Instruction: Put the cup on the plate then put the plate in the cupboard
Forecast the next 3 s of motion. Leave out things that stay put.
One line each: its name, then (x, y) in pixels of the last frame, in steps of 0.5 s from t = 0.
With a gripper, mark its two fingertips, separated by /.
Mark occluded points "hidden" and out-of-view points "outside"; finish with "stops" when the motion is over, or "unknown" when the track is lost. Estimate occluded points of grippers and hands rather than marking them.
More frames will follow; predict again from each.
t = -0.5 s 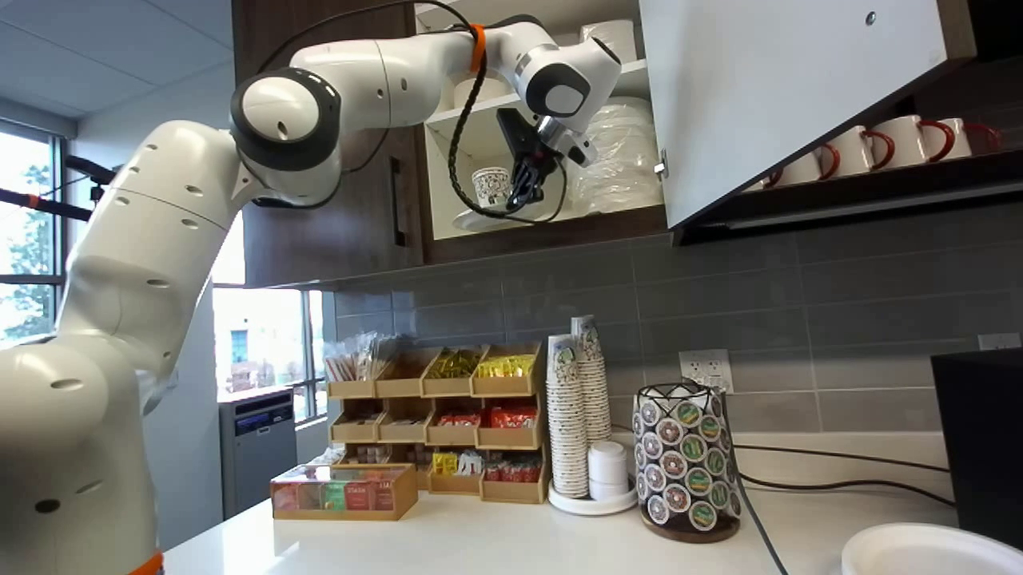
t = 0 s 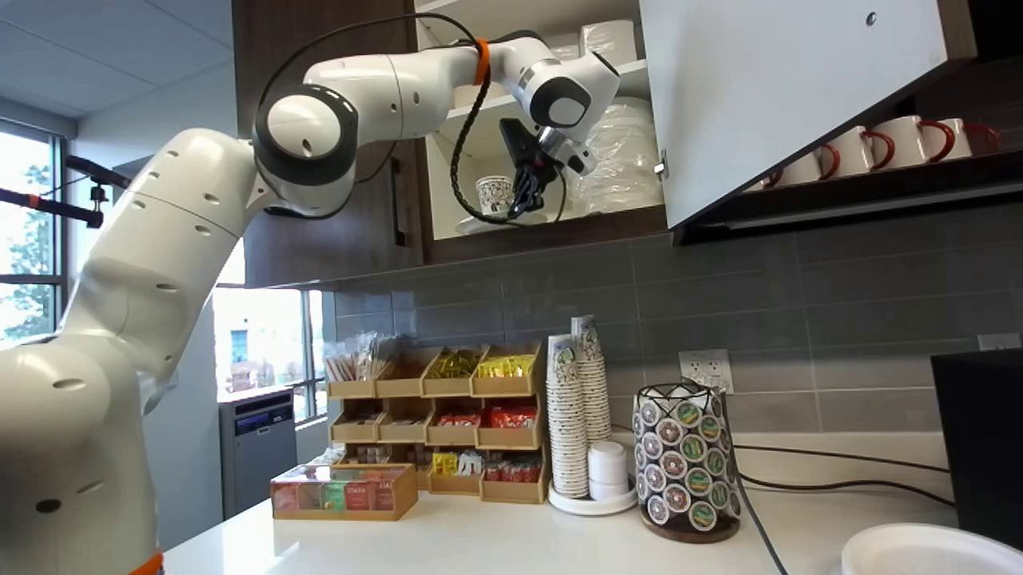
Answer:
gripper: (512, 220)/(511, 219) (510, 222)/(510, 221) (515, 226)/(510, 214) (527, 209)/(514, 186) (533, 179)/(507, 160) (545, 148)/(509, 137) (553, 129)/(514, 124)

